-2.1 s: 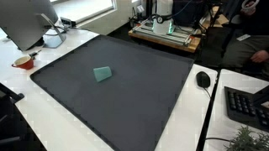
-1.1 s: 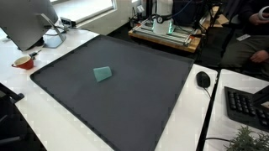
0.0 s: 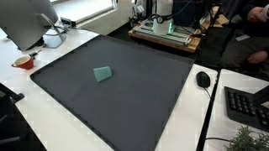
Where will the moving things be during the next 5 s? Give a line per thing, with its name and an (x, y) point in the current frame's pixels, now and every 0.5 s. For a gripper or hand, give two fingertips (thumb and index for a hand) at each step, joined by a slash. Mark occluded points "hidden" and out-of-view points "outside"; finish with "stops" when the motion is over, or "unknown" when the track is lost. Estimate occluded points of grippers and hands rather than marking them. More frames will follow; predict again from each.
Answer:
human hand, holding controller on the left: (264, 9)/(263, 19) (266, 14)/(267, 18) (256, 11)/(253, 20) (252, 20)/(251, 28) (253, 22)/(249, 29) (256, 17)/(254, 24) (260, 16)/(261, 23) (266, 19)/(266, 26) (261, 29)/(261, 37) (261, 31)/(261, 38) (264, 29)/(264, 36)
gripper: (117, 0)/(134, 2) (127, 14)/(141, 11) (129, 24)/(140, 18) (129, 32)/(136, 25) (124, 41)/(127, 31) (121, 44)/(122, 33) (130, 52)/(127, 43) (128, 54)/(123, 45) (123, 56)/(119, 48) (119, 66)/(113, 58) (120, 72)/(115, 63)

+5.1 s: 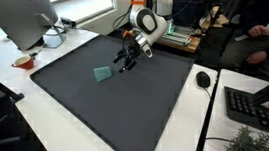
human hand, holding controller on the left: (265, 28)/(265, 35) (262, 32)/(263, 38) (260, 34)/(261, 41) (259, 36)/(260, 43) (258, 36)/(260, 43) (259, 36)/(261, 43) (261, 33)/(263, 40) (265, 27)/(266, 35) (267, 24)/(267, 32) (266, 24)/(267, 32) (265, 26)/(266, 33)
gripper: (120, 72)/(114, 63) (118, 71)/(113, 62) (113, 71)/(109, 62) (113, 75)/(108, 65) (110, 76)/(106, 67) (109, 76)/(105, 69) (109, 76)/(105, 70) (110, 76)/(106, 70) (112, 74)/(107, 67) (113, 72)/(108, 65) (113, 72)/(108, 65)

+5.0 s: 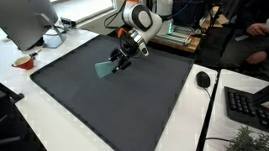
human hand, holding controller on the left: (265, 26)/(266, 33) (265, 26)/(266, 33) (265, 26)/(266, 33) (265, 26)/(266, 33) (263, 27)/(264, 35) (262, 29)/(263, 36) (262, 30)/(263, 37) (262, 30)/(263, 38) (261, 31)/(263, 39) outside outside
gripper: (113, 72)/(108, 65) (113, 72)/(108, 65) (113, 72)/(108, 65) (113, 72)/(108, 65) (113, 72)/(108, 65) (113, 72)/(108, 66) (113, 74)/(108, 68) (114, 76)/(109, 70) (116, 77)/(109, 68) (122, 73)/(116, 64) (136, 54)/(130, 48)

